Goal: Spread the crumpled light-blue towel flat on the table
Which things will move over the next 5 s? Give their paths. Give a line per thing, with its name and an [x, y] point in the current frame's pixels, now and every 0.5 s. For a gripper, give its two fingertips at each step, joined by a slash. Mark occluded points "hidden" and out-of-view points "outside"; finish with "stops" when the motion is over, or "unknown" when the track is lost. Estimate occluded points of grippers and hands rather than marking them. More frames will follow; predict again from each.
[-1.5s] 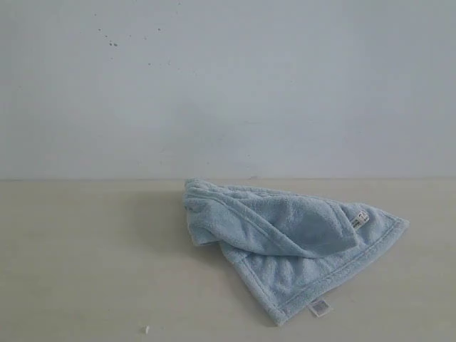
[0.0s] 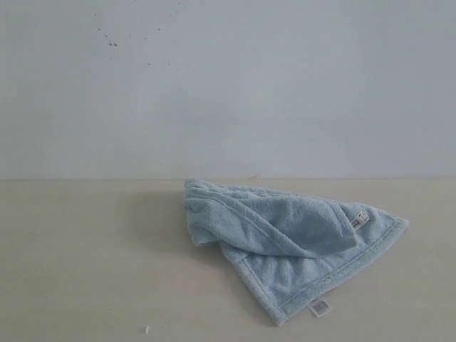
light-blue towel: [289, 242] [289, 242] [289, 242] [289, 242] [289, 242] [289, 242] [289, 242] [289, 232] [288, 243] [285, 245] [278, 246]
robot's left gripper: outside outside outside/[28, 277] [66, 253]/[104, 244] [67, 249]/[105, 241] [67, 249]/[105, 241] [75, 248]/[107, 241] [92, 214]/[119, 208] [136, 225]/[161, 234] [164, 269]/[197, 301] [171, 241]/[201, 269]
robot's right gripper: outside outside [353, 217]/[396, 221] [328, 233]/[361, 232] [321, 232]/[348, 235] [321, 241]/[345, 244] [327, 243]/[329, 244] [305, 157]/[306, 158] [201, 192]/[202, 192] [190, 190]/[192, 190] [184, 177]/[185, 177]

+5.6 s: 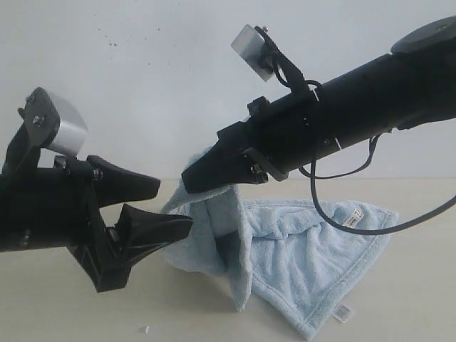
light-blue towel: [279, 247] [279, 247] [280, 247] [282, 247] [277, 244] [254, 236] [223, 250] [193, 280] [187, 283] [182, 282] [177, 284]
robot's left gripper: [162, 188]/[191, 226] [175, 194]/[199, 233] [190, 177]/[219, 215] [206, 188]/[218, 205] [201, 189]/[203, 192] [154, 166]/[157, 169] outside outside outside outside outside
robot's right gripper: [187, 181]/[188, 181] [188, 180]/[189, 180] [188, 181]/[189, 181] [189, 179]/[190, 179] [186, 182]/[202, 180] [260, 203]/[284, 187] [332, 242]/[361, 231] [309, 205]/[334, 206] [311, 237]/[335, 238] [337, 307]/[365, 307] [319, 331]/[348, 329]

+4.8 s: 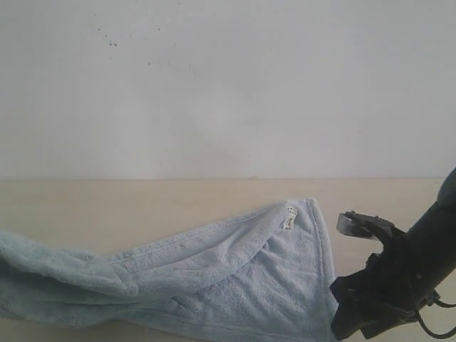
light-blue towel: [177, 284] [177, 284] [177, 284] [177, 284] [177, 284] [178, 283] [192, 287] [208, 289] [227, 296] [236, 318] [230, 328]
robot's right gripper: [333, 335]/[362, 334] [320, 327]/[350, 325] [312, 335]/[343, 330] [314, 340]/[347, 334] outside/[343, 341] [327, 341]/[328, 341] [395, 243]/[397, 242] outside outside outside outside

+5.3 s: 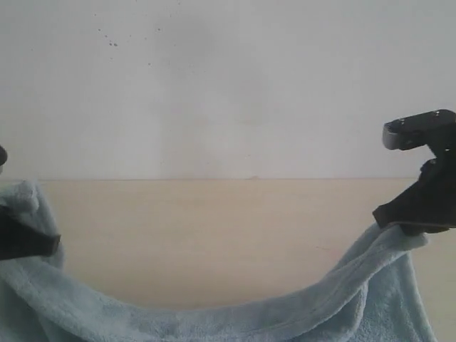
light-blue towel: [217, 324] [219, 310] [219, 306] [219, 306] [219, 306] [220, 306] [224, 306] [233, 305] stops
robot's left gripper: [5, 223]/[9, 224] [44, 197]/[50, 198] [17, 184]/[69, 184] outside/[11, 222] outside outside outside outside outside outside outside
robot's right gripper: [406, 229]/[408, 228] [354, 194]/[355, 194] [333, 184]/[359, 180] [378, 229]/[390, 227] [402, 305]/[403, 305] [393, 333]/[394, 333] outside outside [412, 276]/[413, 276] [360, 269]/[361, 269] [355, 271]/[356, 271]

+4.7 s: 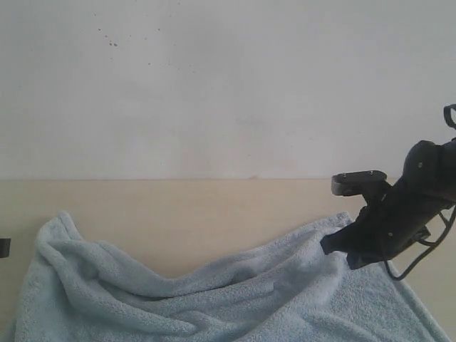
light-blue towel: [233, 305] [233, 305] [233, 305] [233, 305] [234, 305] [253, 298] [258, 296] [258, 296] [258, 296] [255, 296] [247, 296]
robot's left gripper: outside outside outside outside outside outside outside/[1, 243] [12, 283]/[59, 286] [41, 280]/[84, 287] [45, 305]/[50, 306] outside
robot's right gripper: [351, 265]/[351, 265] [367, 274]/[368, 274] [423, 284]/[424, 284] [364, 265]/[365, 265] [368, 293]/[369, 293] outside outside [424, 223]/[425, 223] [403, 219]/[404, 219] [403, 220]/[404, 220] [400, 218]/[400, 218]

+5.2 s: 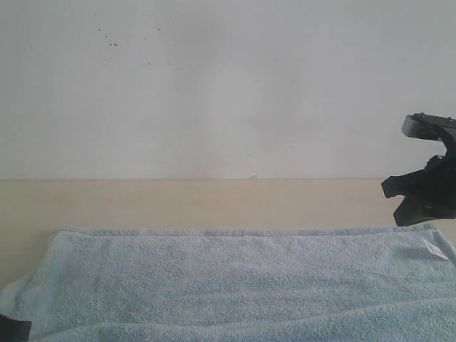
robot's left gripper: outside/[2, 324] outside outside/[28, 213] [47, 219]/[51, 220] [58, 225]/[62, 226] [43, 228]/[46, 228] [54, 232]/[57, 233] [60, 243]/[63, 244] [32, 214]/[35, 214] [37, 165]/[41, 165] [34, 196]/[38, 195]
robot's right gripper: [398, 220]/[399, 220] [392, 227]/[393, 227] [387, 224]/[388, 224] [389, 218]/[389, 218] [389, 217]/[390, 217] [389, 214]/[390, 214] [389, 213]/[390, 214] [390, 211]/[391, 211] [389, 213]/[390, 213] [397, 227]/[398, 227] [409, 247]/[410, 247]

